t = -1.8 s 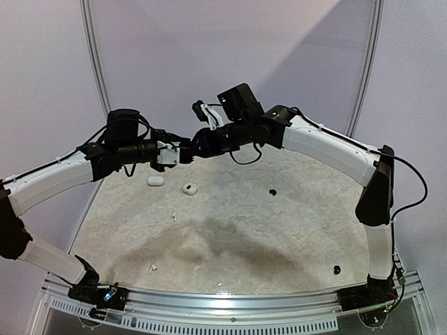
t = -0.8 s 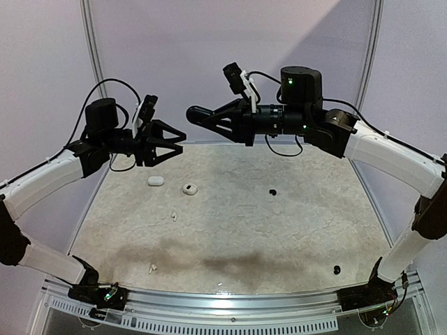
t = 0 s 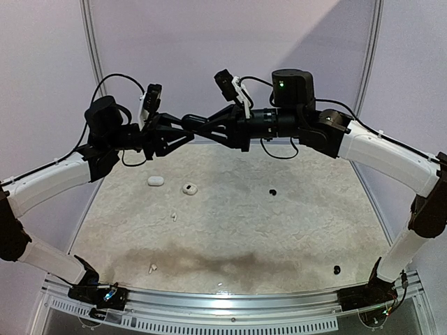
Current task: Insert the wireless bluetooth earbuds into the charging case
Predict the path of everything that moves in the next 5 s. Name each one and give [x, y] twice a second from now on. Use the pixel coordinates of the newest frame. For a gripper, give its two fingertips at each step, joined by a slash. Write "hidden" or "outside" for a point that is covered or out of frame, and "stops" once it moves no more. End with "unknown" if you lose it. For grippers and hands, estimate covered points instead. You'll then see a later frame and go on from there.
black charging case: [195, 124] [195, 124] [194, 127] [195, 128] [195, 125] [196, 125] [197, 126] [198, 137] [199, 147] [202, 142] [205, 139]
robot's left gripper: [195, 128]/[193, 135] [194, 130]/[193, 135] [196, 129]/[193, 136] [196, 128]/[193, 136] [196, 129]/[193, 136] [195, 129]/[193, 134] [195, 128]/[194, 133] [195, 135]/[194, 143] [195, 153]/[194, 161] [198, 147]/[197, 152] [201, 145]/[202, 148]
robot's right gripper: [199, 131]/[202, 126] [199, 132]/[202, 127] [198, 136]/[201, 130] [197, 136]/[200, 130] [199, 131]/[202, 126] [199, 133]/[202, 127] [198, 136]/[205, 125] [197, 142]/[205, 131] [197, 139]/[205, 129] [199, 134]/[207, 125] [217, 98]/[227, 96]

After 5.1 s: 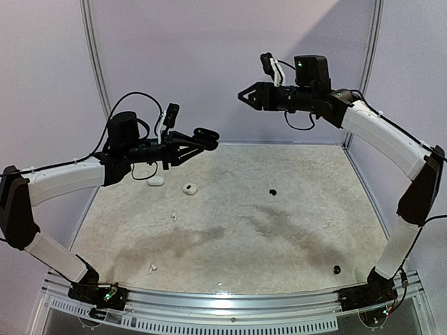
black charging case: [206, 139] [205, 138] [205, 140] [204, 140] [204, 139] [197, 135] [190, 131] stops
black earbud: [337, 269] [337, 269] [337, 269] [337, 269] [335, 268] [276, 240] [248, 229] stops
robot's left gripper: [201, 144]/[202, 147] [200, 143]/[201, 146] [201, 145]/[202, 149] [200, 145]/[201, 149] [200, 145]/[201, 149] [198, 143]/[199, 148] [186, 136]/[187, 141] stops
robot's right gripper: [239, 96]/[249, 97] [315, 197]/[325, 197] [333, 253]/[354, 259] [329, 267]/[342, 271] [334, 269]/[339, 271] [276, 216]/[281, 216] [246, 238]/[252, 229] [246, 221]/[251, 214] [251, 225]/[254, 221] [250, 226]/[252, 224] [251, 230]/[253, 228]

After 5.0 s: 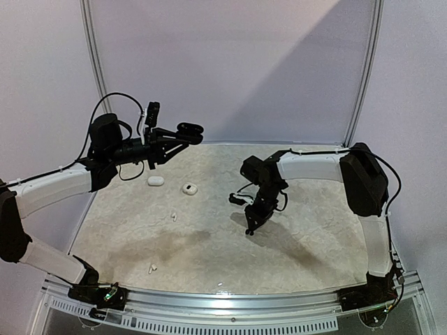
black earbud: [249, 232] [247, 234] [245, 236] [241, 231] [239, 191] [238, 119] [220, 94] [203, 113] [194, 122] [193, 119] [190, 113]
robot's right gripper: [251, 231]/[253, 228] [247, 233]/[251, 230] [245, 235]/[247, 233] [244, 237]/[244, 237] [239, 191]/[239, 191] [250, 113]/[250, 113] [218, 93]/[218, 93] [198, 116]/[198, 116] [197, 120]/[197, 120] [195, 116]/[195, 115] [196, 105]/[196, 104]

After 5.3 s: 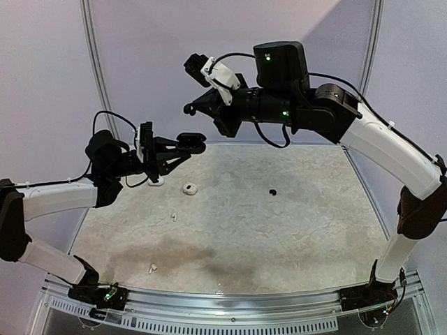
black charging case: [191, 143] [191, 141] [190, 141] [192, 145] [197, 148] [198, 147] [195, 147] [192, 147] [191, 147] [193, 149] [195, 155]
black earbud: [189, 110] [189, 112] [213, 109] [248, 114] [247, 134] [220, 142] [225, 182] [234, 224] [238, 243] stops
robot's left gripper: [188, 146]/[189, 153] [188, 145]/[189, 152] [187, 141]/[189, 148] [189, 155]/[189, 164] [194, 163]/[193, 171] [195, 151]/[196, 154] [196, 151]/[196, 155] [188, 149]/[191, 152] [187, 149]/[189, 152] [188, 150]/[190, 153] [192, 157]/[193, 163]
robot's right gripper: [193, 106]/[193, 106] [189, 112]/[189, 112] [205, 105]/[205, 105] [279, 136]/[279, 136] [277, 167]/[277, 167] [227, 140]/[227, 140] [201, 155]/[201, 155] [235, 228]/[235, 228] [238, 241]/[243, 238] [231, 203]/[245, 192] [206, 158]/[222, 132]

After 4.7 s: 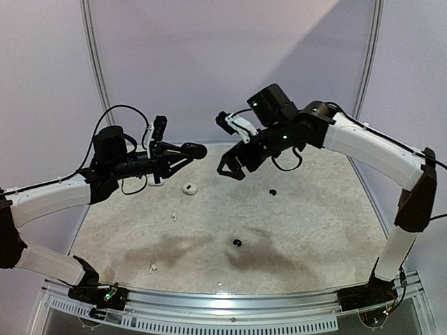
black charging case: [194, 151] [196, 158] [196, 160] [197, 160] [198, 160] [198, 159] [198, 168] [198, 184] [194, 191] [190, 197] [189, 203]
robot's left gripper: [190, 153]/[191, 157] [193, 160]/[193, 166] [193, 161]/[193, 167] [194, 161]/[193, 167] [194, 165]/[194, 171] [194, 162]/[194, 168] [195, 169]/[195, 174] [195, 189]/[195, 195] [191, 193]/[191, 201] [186, 199]/[187, 207] [187, 204]/[187, 212]
robot's right gripper: [219, 174]/[239, 155] [197, 158]/[209, 135] [197, 162]/[203, 148] [198, 161]/[205, 147] [202, 151]/[210, 139] [201, 152]/[209, 138] [199, 141]/[210, 128] [237, 177]/[251, 172] [245, 216]/[257, 214] [242, 228]/[252, 226] [243, 232]/[252, 230]

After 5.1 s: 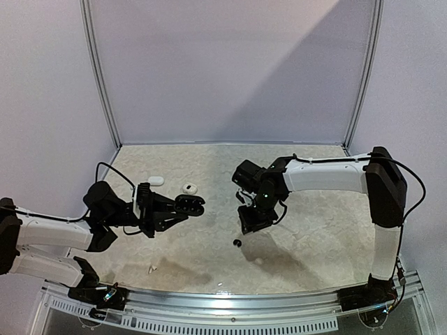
black charging case: [189, 205] [193, 213] [193, 216] [193, 217] [194, 217] [194, 218] [194, 217] [195, 216] [197, 209] stops
black earbud: [237, 243] [237, 243] [237, 243] [237, 243] [237, 243] [236, 240] [240, 210] [245, 180] [228, 131] hidden hidden
robot's left gripper: [187, 207]/[187, 215] [191, 215]/[190, 223] [191, 217]/[190, 226] [192, 218]/[190, 227] [192, 218]/[191, 227] [192, 219]/[191, 227] [192, 219]/[191, 228] [192, 218]/[191, 227] [194, 211]/[193, 218] stops
robot's right gripper: [243, 233]/[253, 230] [243, 233]/[253, 231] [243, 233]/[253, 231] [238, 234]/[244, 232] [240, 240]/[245, 238] [236, 243]/[242, 241] [231, 247]/[232, 246] [238, 236]/[239, 235] [226, 137]/[227, 136] [201, 207]/[201, 206] [207, 211]/[207, 209]

